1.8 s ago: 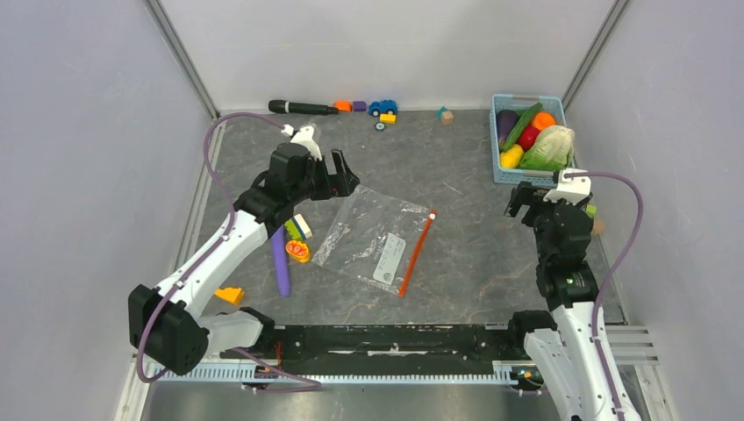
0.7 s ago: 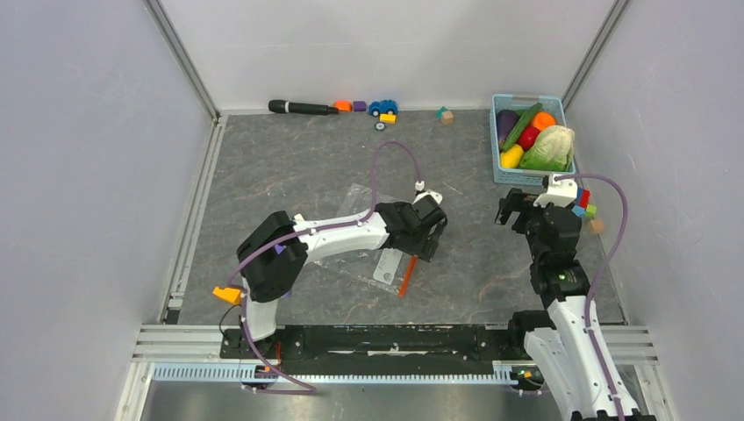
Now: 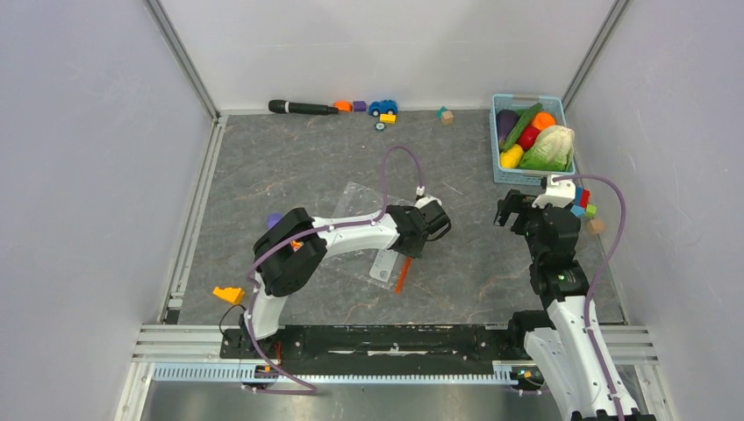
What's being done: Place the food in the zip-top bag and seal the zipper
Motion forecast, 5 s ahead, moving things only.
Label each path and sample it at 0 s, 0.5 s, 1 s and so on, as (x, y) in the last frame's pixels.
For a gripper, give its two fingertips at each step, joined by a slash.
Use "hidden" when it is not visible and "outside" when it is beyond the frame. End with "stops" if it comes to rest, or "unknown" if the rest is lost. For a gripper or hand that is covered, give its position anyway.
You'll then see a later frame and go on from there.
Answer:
clear zip-top bag with orange zipper: (370, 236) (370, 220) (357, 205) (349, 202) (350, 204) (351, 206) (356, 207) (363, 208) (359, 211) (354, 215) (346, 213)
robot's left gripper: (407, 249)/(409, 250) (402, 232)/(402, 232) (365, 203)/(365, 203) (361, 199)/(361, 199) (364, 201)/(364, 201) (360, 200)/(360, 200) (312, 201)/(312, 201) (309, 200)/(309, 200) (327, 211)/(327, 211) (329, 209)/(329, 209) (325, 205)/(325, 205)
robot's right gripper: (501, 200)/(535, 205) (494, 202)/(528, 205) (478, 180)/(510, 180) (385, 193)/(405, 172) (363, 183)/(388, 170) (365, 188)/(382, 180) (389, 198)/(389, 198) (400, 195)/(400, 195) (391, 205)/(405, 191) (426, 161)/(458, 148) (479, 146)/(510, 144)

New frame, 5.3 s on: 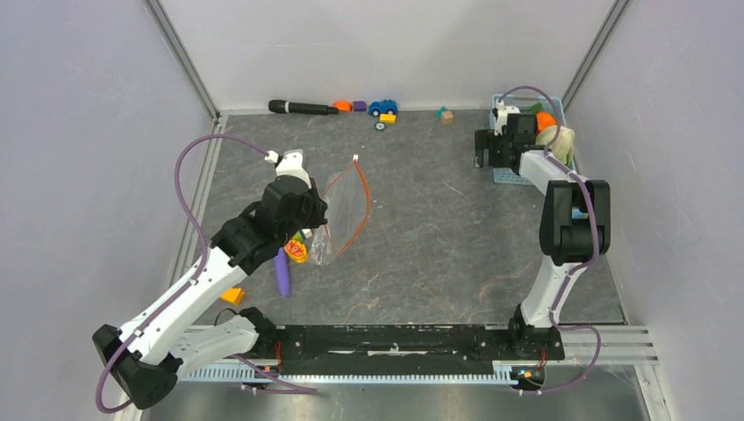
clear zip-top bag with orange zipper: (342, 212) (343, 212) (345, 214) (346, 214) (346, 214) (349, 215) (349, 215) (349, 215) (353, 218) (357, 220) (361, 219)
light blue basket: (532, 140) (515, 154) (476, 189) (460, 200) stops
green and white cabbage: (550, 149) (538, 163) (497, 203) (479, 215) (479, 215) (479, 215) (479, 215) (480, 214) (460, 197) (421, 186) (385, 207)
red tomato: hidden hidden (474, 185) (460, 195) stops
purple eggplant: hidden (487, 144) (446, 178) (432, 187) (432, 187) (432, 187) (432, 187) (432, 187) hidden hidden (432, 187)
green cucumber: (522, 127) (502, 142) (462, 176) (449, 186) stops
orange fruit: (544, 122) (522, 134) (485, 167) (472, 177) stops
robot's left gripper: (325, 204)/(325, 204) (328, 203)/(328, 203) (331, 204)/(331, 204) (332, 204)/(332, 204) (336, 204)/(336, 204) (341, 205)/(341, 205) (341, 205)/(341, 205) (342, 205)/(342, 205) (349, 206)/(349, 206) (357, 206)/(357, 206) (358, 201)/(358, 201)
robot's right gripper: (476, 160)/(504, 158) (459, 188)/(485, 184) (417, 221)/(442, 221) (402, 203)/(431, 202) (455, 193)/(492, 186) (476, 201)/(511, 195) (472, 201)/(501, 196) (484, 199)/(489, 198) (487, 187)/(499, 183) (430, 187)/(436, 174) (407, 205)/(412, 190)

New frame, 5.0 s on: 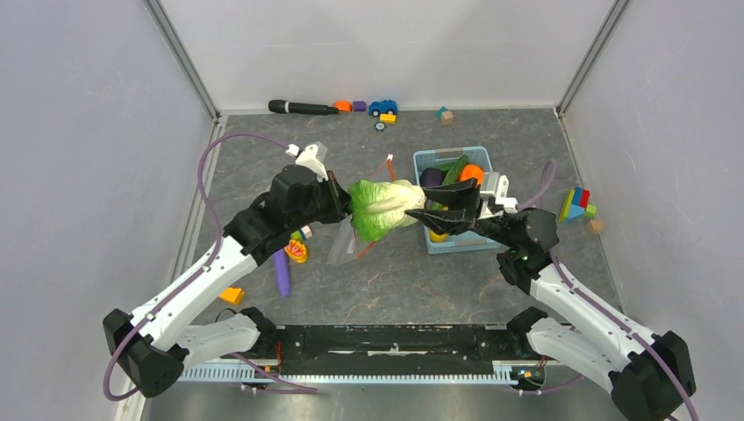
clear zip-top bag with orange zipper: (362, 219) (353, 224) (350, 228) (355, 225) (366, 222) (375, 223) (384, 223) stops
green and white cabbage: (385, 207) (387, 207) (398, 210) (390, 224) (387, 221) (389, 213) (390, 204) (389, 213) (387, 218) stops
robot's left gripper: (358, 202)/(358, 202) (357, 201)/(357, 201) (352, 200)/(352, 200) (366, 206)/(366, 206) (373, 207)/(373, 207) (378, 208)/(378, 208) (385, 213)/(385, 213) (384, 224)/(384, 224) (374, 212)/(374, 212) (369, 209)/(369, 209) (367, 212)/(367, 212)
robot's right gripper: (407, 205)/(412, 190) (410, 203)/(416, 191) (414, 209)/(421, 196) (402, 227)/(405, 212) (398, 205)/(405, 194) (386, 216)/(393, 205) (390, 187)/(402, 183) (392, 193)/(403, 194) (384, 194)/(414, 188) (423, 176)/(457, 166) (447, 203)/(478, 198)

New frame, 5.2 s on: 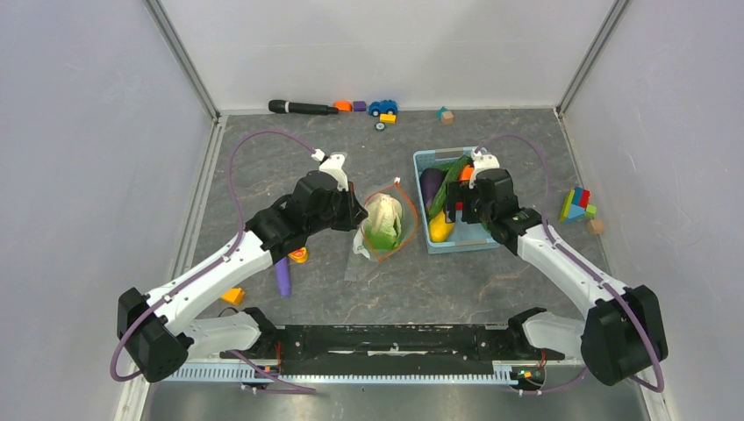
yellow mango: (441, 226) (441, 226) (441, 226) (449, 225) (460, 219) (471, 203) (436, 212) (401, 222) (393, 229) (393, 236) (382, 246)
robot's right gripper: (446, 208)/(477, 205) (438, 218)/(468, 216) (433, 217)/(459, 219) (441, 218)/(458, 219) (459, 208)/(478, 209) (469, 191)/(488, 190) (438, 191)/(453, 179) (394, 221)/(402, 202) (386, 229)/(394, 211) (387, 238)/(394, 220) (377, 243)/(383, 224)

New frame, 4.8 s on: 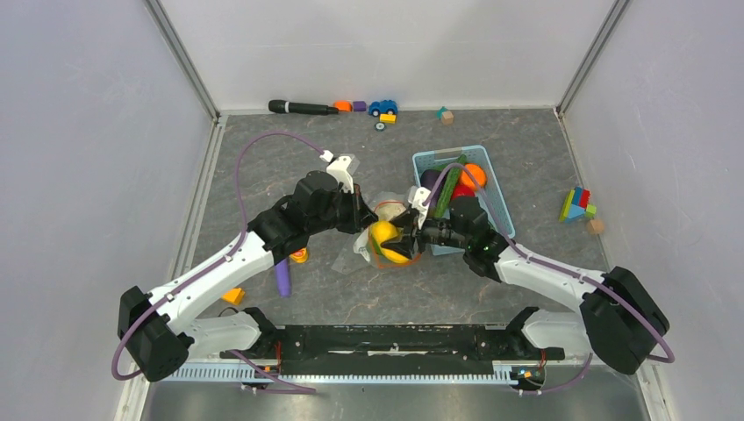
yellow mango: (389, 242) (374, 251) (370, 255) stops
red tomato: (463, 199) (463, 199) (463, 199) (463, 199) (462, 199) (460, 199) (460, 198) (462, 195) (468, 187) (466, 174) (439, 176)
green cucumber: (450, 186) (450, 186) (450, 186) (450, 186) (450, 186) (448, 186) (448, 186) (449, 187) (455, 204) stops
robot's right gripper: (381, 243)/(386, 225) (376, 248)/(385, 218) (386, 227)/(405, 199) (442, 186)/(474, 180) (454, 198)/(484, 195) (450, 196)/(474, 193) (451, 193)/(471, 191) (457, 193)/(475, 191) (466, 185)/(484, 183) (462, 175)/(480, 170) (439, 179)/(452, 167)

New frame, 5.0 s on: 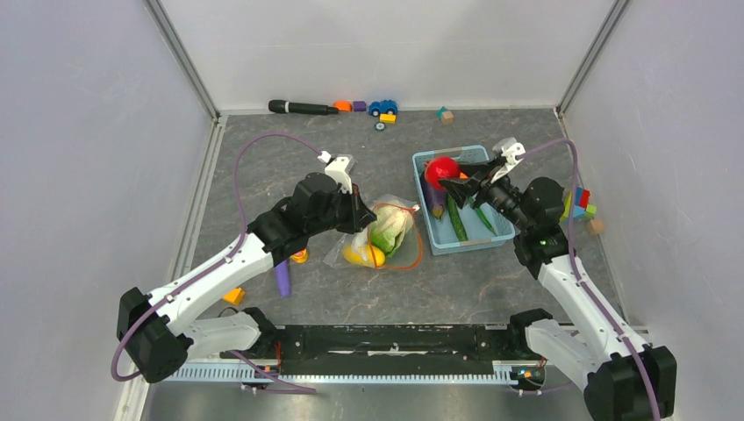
clear zip-top bag with orange zipper: (380, 235) (380, 235) (380, 235) (380, 235) (379, 235) (378, 235) (378, 235) (375, 236) (375, 235) (379, 229) (380, 219)
green and white cabbage: (392, 228) (392, 228) (392, 228) (391, 227) (389, 227) (388, 226) (387, 226) (386, 227) (387, 227) (381, 218) (381, 213)
yellow mango: (365, 256) (365, 256) (365, 256) (364, 255) (362, 255) (361, 254) (359, 254) (356, 252) (356, 253) (370, 252) (382, 248)
red tomato: (442, 173) (411, 200) (395, 225) (387, 234) (381, 234) (383, 242) (386, 250) (382, 252) (381, 252) (373, 249) (371, 236)
robot's left gripper: (376, 216)/(376, 216) (376, 216)/(376, 216) (376, 216)/(376, 216) (376, 216)/(376, 216) (376, 216)/(376, 216) (375, 216)/(375, 216) (375, 215)/(375, 215) (375, 215)/(375, 215) (375, 215)/(375, 215) (364, 212)/(364, 212) (351, 213)/(351, 213)
robot's right gripper: (441, 178)/(455, 166) (403, 207)/(412, 189) (399, 235)/(404, 216) (385, 240)/(391, 222) (376, 239)/(385, 217) (375, 245)/(388, 216) (390, 223)/(410, 194) (406, 232)/(430, 213) (406, 243)/(412, 239) (391, 214)/(391, 214) (391, 207)/(391, 207)

